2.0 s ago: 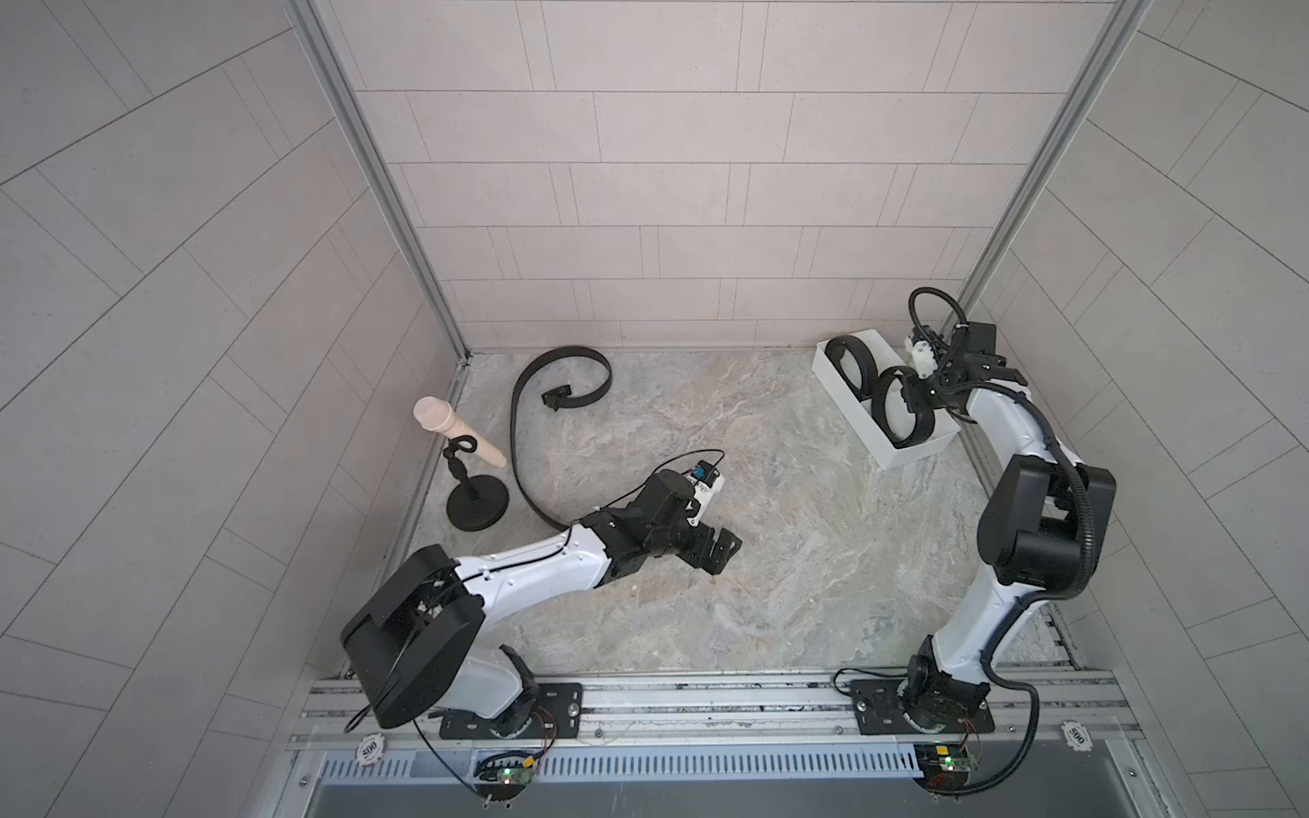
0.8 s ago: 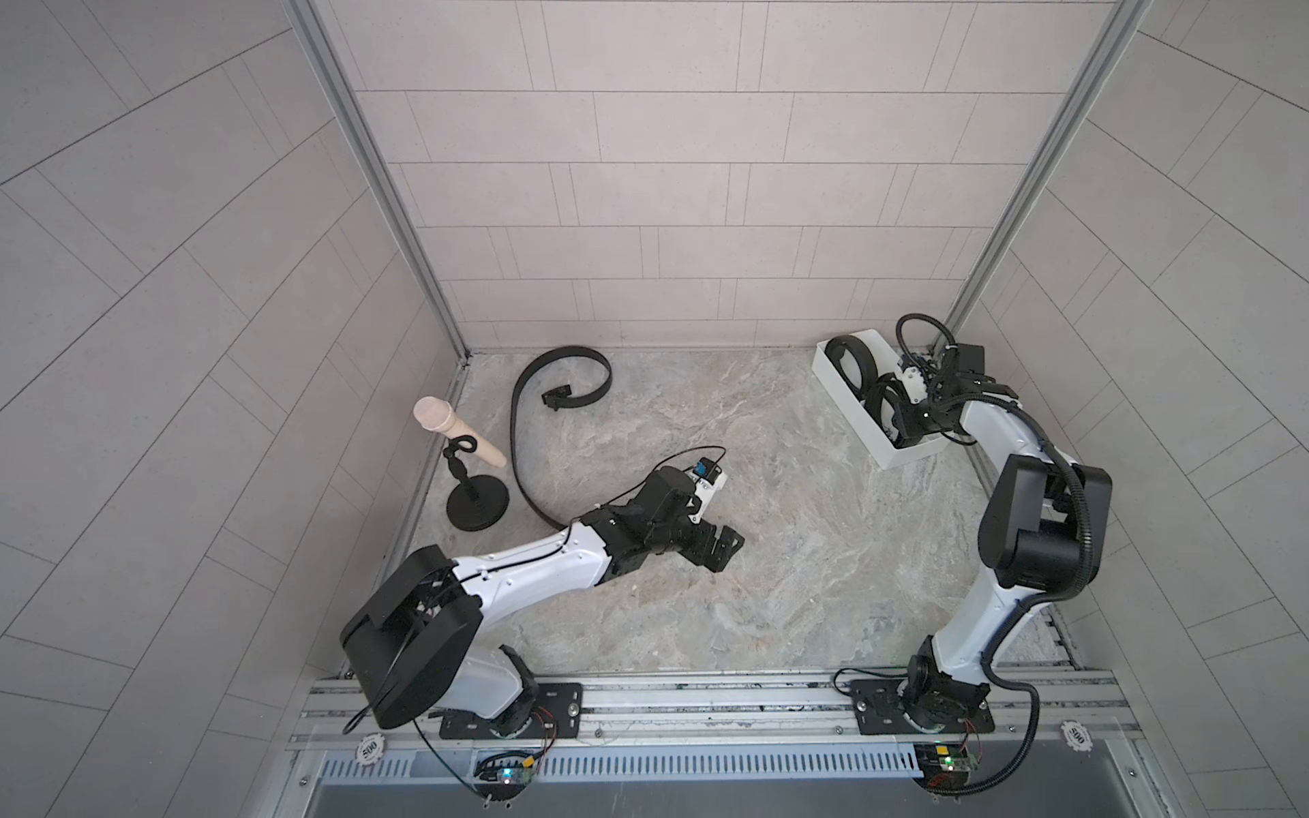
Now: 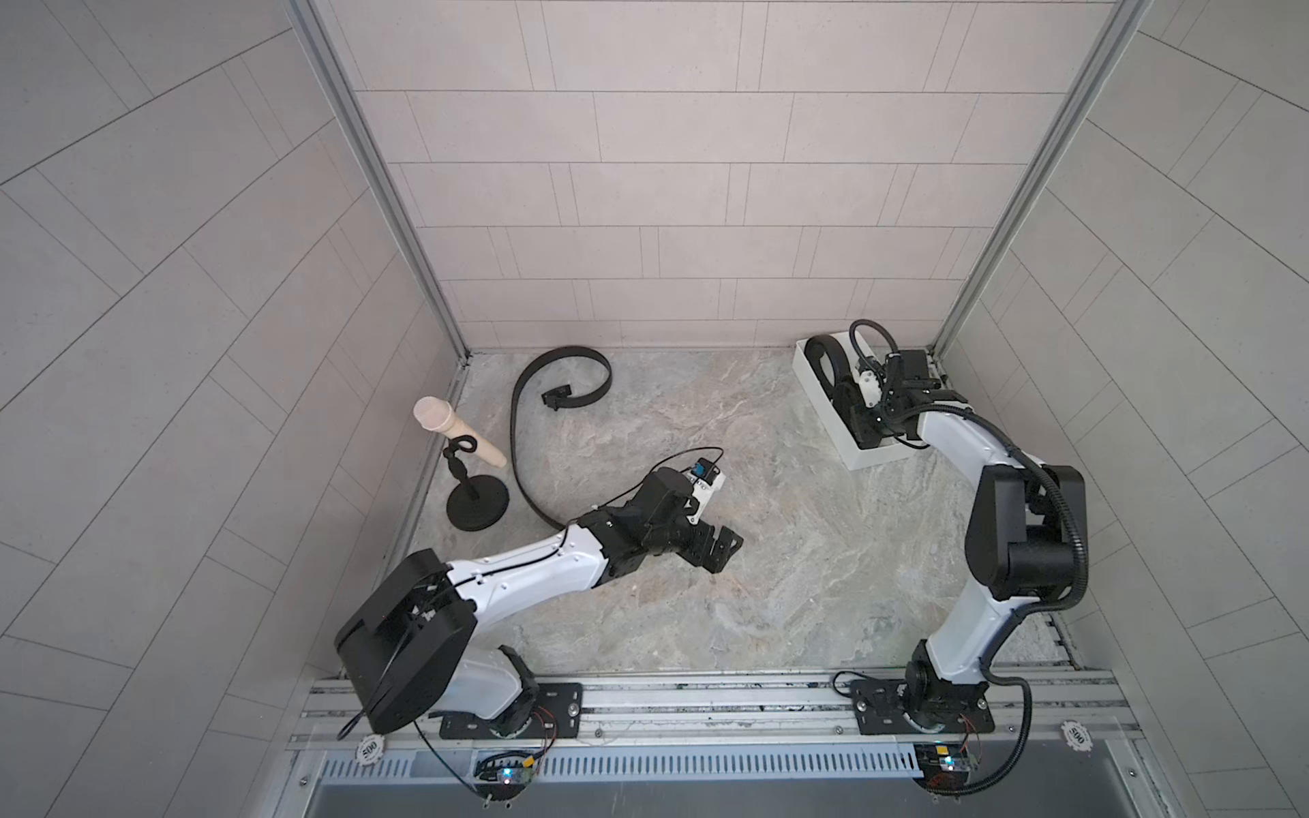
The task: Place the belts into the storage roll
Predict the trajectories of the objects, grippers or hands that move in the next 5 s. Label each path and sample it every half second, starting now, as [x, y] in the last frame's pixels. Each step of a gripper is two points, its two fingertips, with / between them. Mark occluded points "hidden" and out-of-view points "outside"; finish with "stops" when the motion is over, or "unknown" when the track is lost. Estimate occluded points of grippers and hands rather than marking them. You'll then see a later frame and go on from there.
long black belt with buckle: [560, 429] [560, 429] [560, 429] [560, 429] [560, 429] [560, 429] [608, 452] [642, 465] [645, 461] [649, 459] [656, 463]
left gripper: [740, 540]/[720, 571] [738, 536]/[718, 569] [706, 523]/[690, 560] [643, 508]/[640, 545] [615, 493]/[618, 527] [587, 479]/[595, 509] [675, 530]/[652, 547] [732, 559]/[681, 564] [692, 521]/[642, 527] [648, 483]/[606, 490] [613, 459]/[576, 468]
right gripper: [857, 425]/[863, 446] [857, 421]/[861, 448] [857, 437]/[860, 469] [858, 485]/[853, 522] [851, 497]/[845, 534] [845, 509]/[837, 546] [841, 507]/[835, 545] [826, 506]/[823, 545] [768, 520]/[773, 553] [708, 537]/[721, 562] [662, 551]/[681, 570]

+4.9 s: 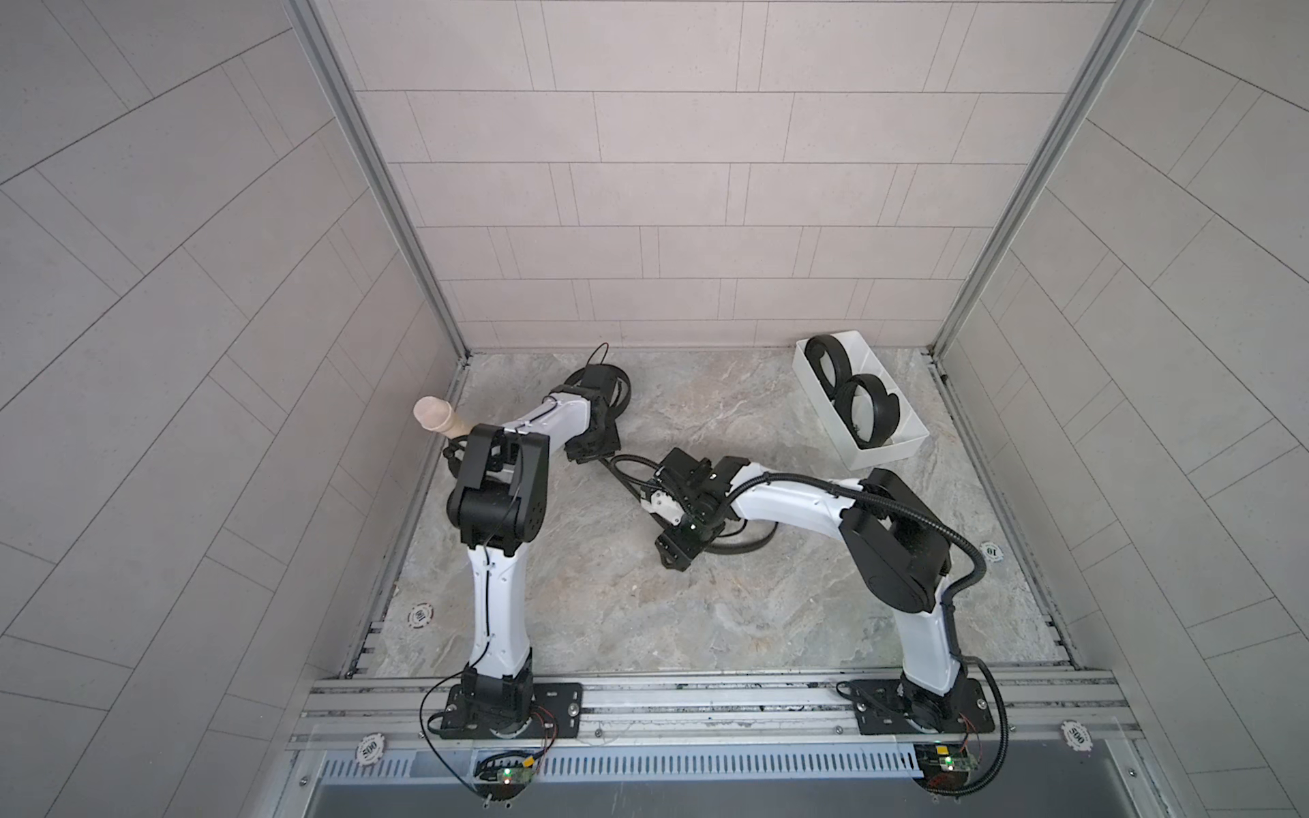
long black belt with buckle: [652, 458] [670, 482] [681, 497] [674, 497] [641, 497] [624, 496] [622, 495] [647, 501] [689, 511] [678, 509] [664, 499]
left gripper: [614, 452]/[577, 460] [611, 488]/[572, 497] [614, 509]/[568, 519] [623, 502]/[573, 515] [621, 476]/[608, 501] [648, 496]/[648, 529] [680, 539]/[675, 566] [690, 521]/[680, 536] [691, 465]/[677, 473] [697, 459]/[680, 468] [693, 459]/[687, 486]
right gripper: [661, 550]/[679, 569] [668, 555]/[688, 574] [695, 548]/[714, 572] [746, 527]/[755, 557] [679, 513]/[686, 539] [662, 461]/[667, 488] [672, 442]/[680, 463] [700, 481]/[711, 496] [742, 532]/[754, 544] [718, 534]/[727, 549] [720, 484]/[724, 512]

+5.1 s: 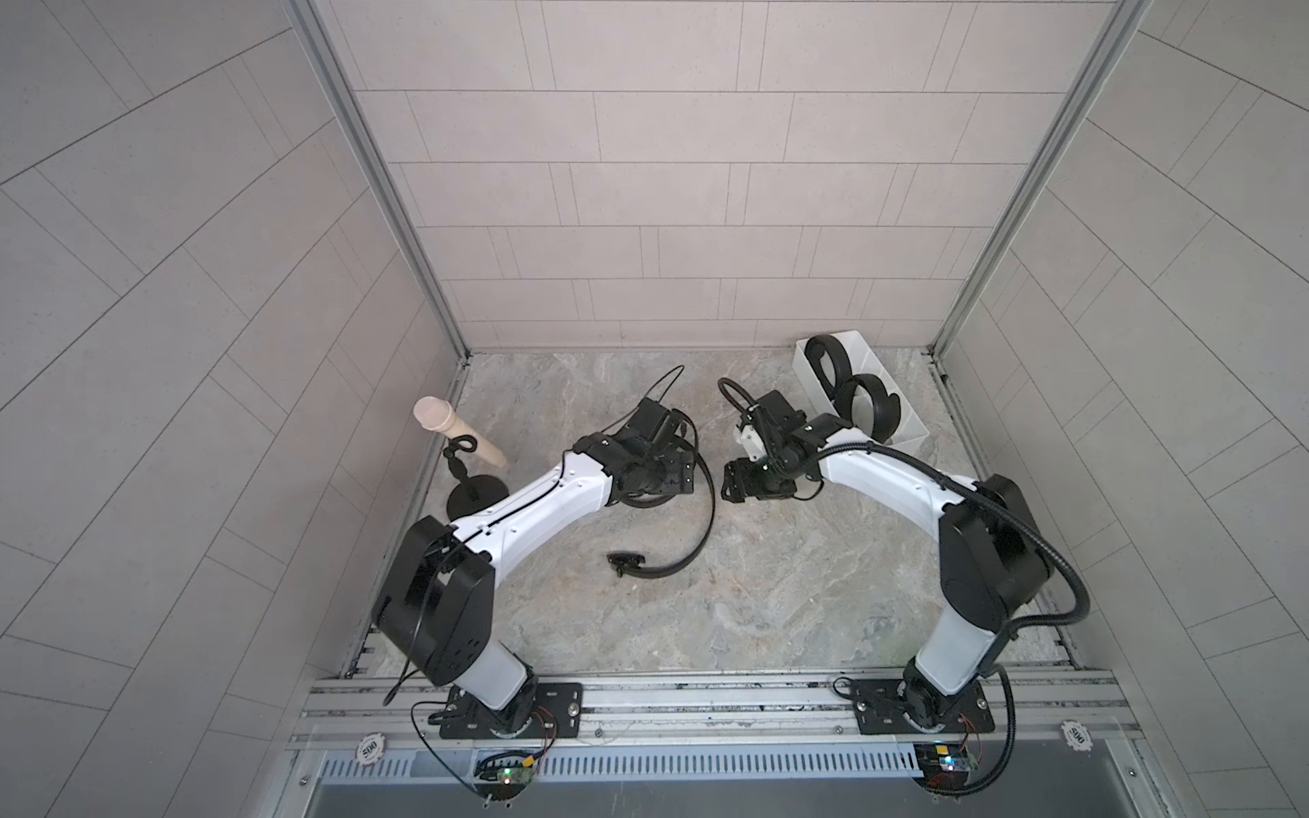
long black belt with buckle: [663, 497] [661, 497] [657, 503] [660, 505] [668, 503] [678, 499] [689, 495] [722, 501] [722, 501] [721, 501] [711, 497]
left gripper: [691, 458]/[689, 491] [681, 538]/[679, 575] [671, 558]/[669, 589] [665, 566]/[663, 593] [682, 547]/[682, 574] [684, 543]/[672, 568] [683, 542]/[657, 562] [618, 503]/[573, 526] [673, 526]/[626, 544] [680, 532]/[661, 540] [628, 502]/[612, 510]
right gripper: [726, 468]/[728, 501] [679, 442]/[687, 460] [661, 483]/[673, 495] [687, 488]/[700, 501] [693, 487]/[705, 499] [710, 487]/[721, 500] [730, 491]/[740, 503] [773, 501]/[785, 511] stops

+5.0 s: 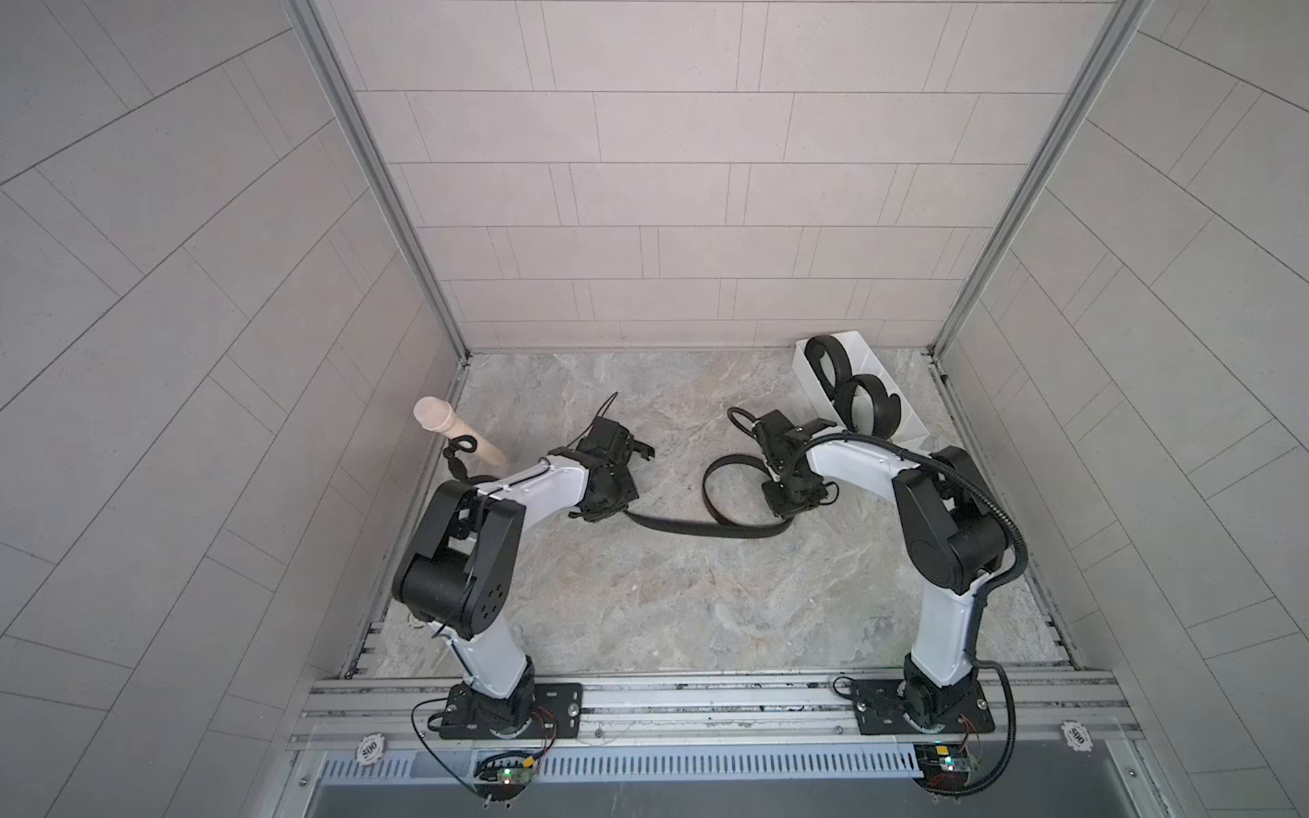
long black belt with buckle: [712, 497] [700, 497] [691, 513] [690, 527] [690, 525] [691, 524] [696, 517] [701, 511] [703, 509] [701, 497] [700, 493]
left gripper: [628, 505]/[612, 513] [636, 456]/[624, 464] [682, 446]/[674, 462] [673, 446]/[673, 473] [668, 475]/[660, 491] [663, 505]/[647, 510] [672, 497]/[658, 501] [683, 487]/[670, 491] stops
right gripper: [773, 505]/[785, 515] [747, 526]/[759, 536] [708, 547]/[722, 558] [716, 538]/[730, 548] [715, 513]/[729, 524] [714, 488]/[728, 501] [735, 500]/[749, 512] [758, 515]/[771, 527] [773, 534]/[785, 546] [742, 481]/[753, 493] [726, 476]/[736, 487]

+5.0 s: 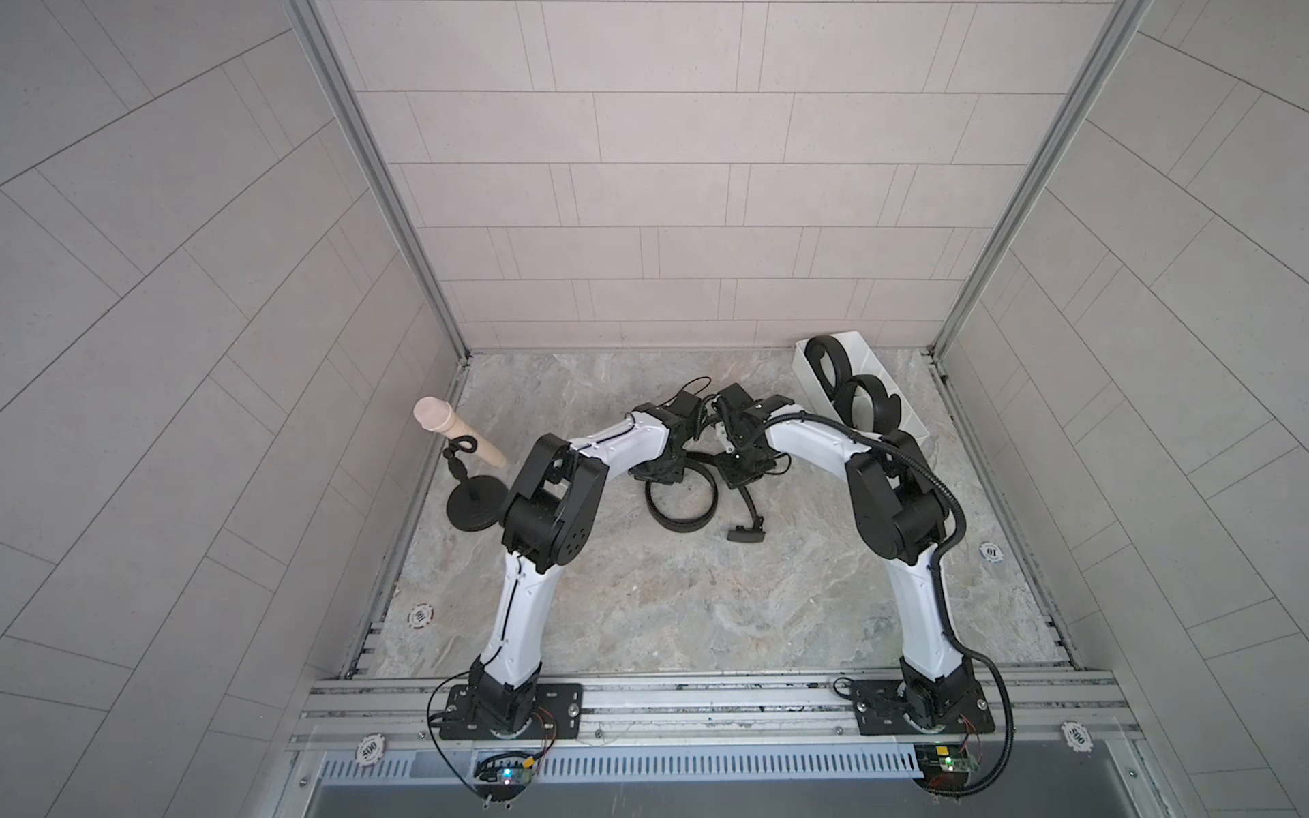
long black belt with buckle: [700, 493] [718, 493] [731, 507] [733, 509] [712, 521] [701, 502] [691, 501] [687, 506] [694, 507] [703, 509] [706, 509]
left gripper: [679, 479]/[667, 483] [687, 474]/[675, 479] [698, 481]/[686, 485] [701, 481]/[689, 485] [701, 480]/[689, 484] [695, 477]/[683, 481] [692, 476]/[680, 481] [689, 477]/[675, 481] [689, 483]/[670, 487] [695, 475]/[690, 496] [693, 523]/[680, 539]
right gripper: [726, 476]/[736, 487] [771, 483]/[781, 495] [789, 504]/[799, 516] [788, 513]/[798, 525] [722, 541]/[734, 554] [719, 474]/[729, 489] [709, 470]/[719, 484] [706, 479]/[716, 493] [712, 485]/[724, 498] [720, 490]/[732, 502] [722, 491]/[734, 503]

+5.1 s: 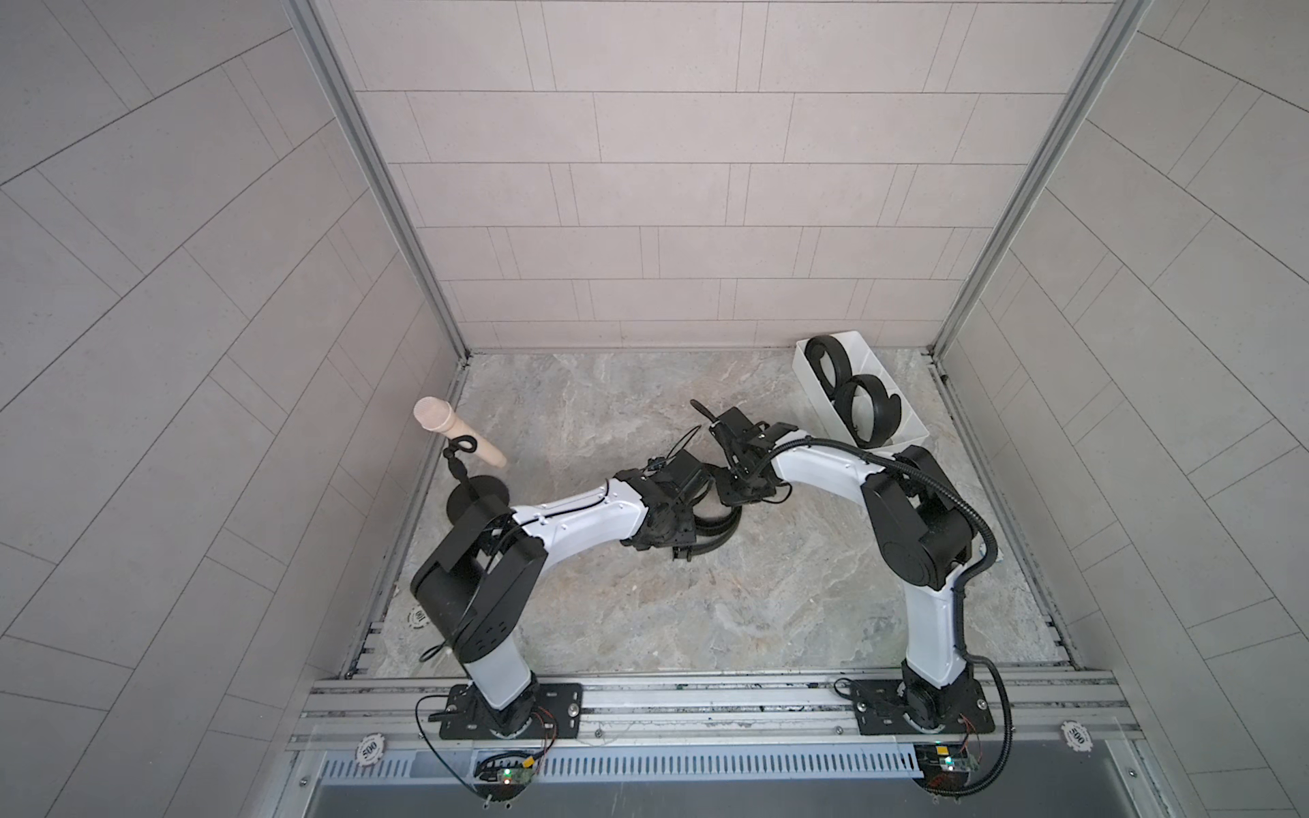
long black belt with buckle: [706, 509] [697, 503] [695, 494] [709, 487] [727, 483] [719, 479] [705, 476] [698, 484] [701, 505] [693, 530] [687, 542]
left gripper: [691, 542]/[673, 554] [677, 536]/[665, 542] [666, 516]/[656, 524] [657, 513]/[648, 521] [645, 509]/[637, 517] [625, 497]/[617, 505] [590, 493]/[582, 501] [585, 479]/[576, 486] [617, 438]/[606, 442] [646, 423]/[641, 436] [601, 413]/[609, 444]
right gripper: [722, 491]/[734, 503] [724, 493]/[736, 505] [729, 490]/[741, 502] [743, 482]/[755, 494] [760, 476]/[772, 488] [756, 474]/[768, 486] [753, 472]/[765, 485] [747, 486]/[760, 497] [730, 526]/[744, 534] [712, 558]/[727, 564] [714, 558]/[728, 564]

